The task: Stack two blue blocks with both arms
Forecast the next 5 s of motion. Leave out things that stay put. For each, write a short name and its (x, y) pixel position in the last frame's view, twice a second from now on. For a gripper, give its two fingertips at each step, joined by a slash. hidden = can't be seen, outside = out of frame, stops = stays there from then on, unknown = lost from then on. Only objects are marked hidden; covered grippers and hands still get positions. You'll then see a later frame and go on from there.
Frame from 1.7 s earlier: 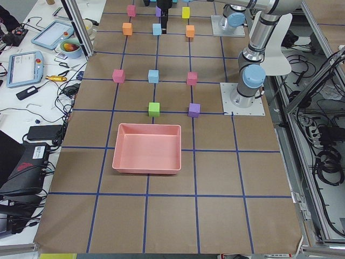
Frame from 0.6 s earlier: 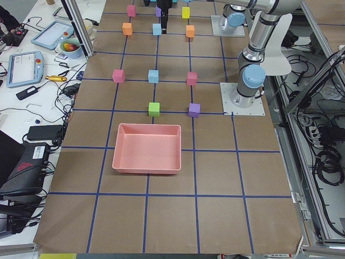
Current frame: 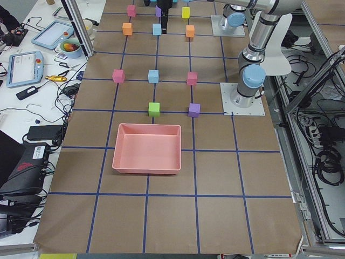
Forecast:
light blue block: (157, 29) (157, 29) (157, 29) (157, 29) (157, 29) (157, 29) (157, 29) (157, 29) (155, 29) (149, 28) (141, 33)
robot's right gripper: outside outside outside outside (162, 6)/outside (156, 18)/(157, 11) (156, 27)/(156, 20) (156, 32)/(156, 25) (156, 33)/(156, 29) (149, 31)/(149, 28) (137, 39)/(138, 35)

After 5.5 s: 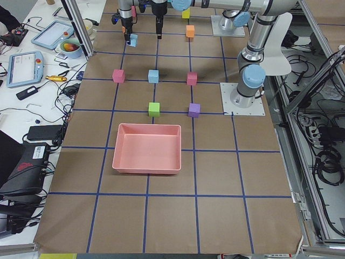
light blue block: (132, 40) (131, 44) (130, 48) stops
light blue block: (154, 76) (154, 76) (154, 76) (154, 76) (153, 76) (148, 71) (141, 63) (132, 48) (131, 45) stops
robot's left gripper: (157, 45)/(158, 34) (152, 61)/(153, 51) (149, 74)/(151, 64) (153, 81)/(154, 72) (155, 84)/(157, 75) (153, 80)/(154, 75) (142, 69)/(143, 64) (134, 54)/(135, 49) (130, 47)/(132, 43) stops
robot's right gripper: (127, 48)/(128, 45) (127, 52)/(128, 48) (127, 53)/(129, 50) (127, 54)/(130, 51) (126, 54)/(130, 48) (125, 49)/(129, 43) (128, 31)/(132, 25) (138, 8)/(141, 2) outside outside outside

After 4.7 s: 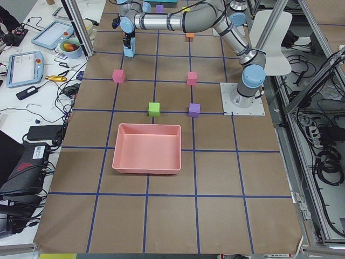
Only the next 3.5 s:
robot's left gripper: (130, 49)/(133, 45) (130, 49)/(132, 45) (129, 50)/(133, 43) (130, 45)/(134, 37) (139, 34)/(143, 25) (151, 35)/(153, 25) (156, 43)/(158, 33) (160, 44)/(162, 34)

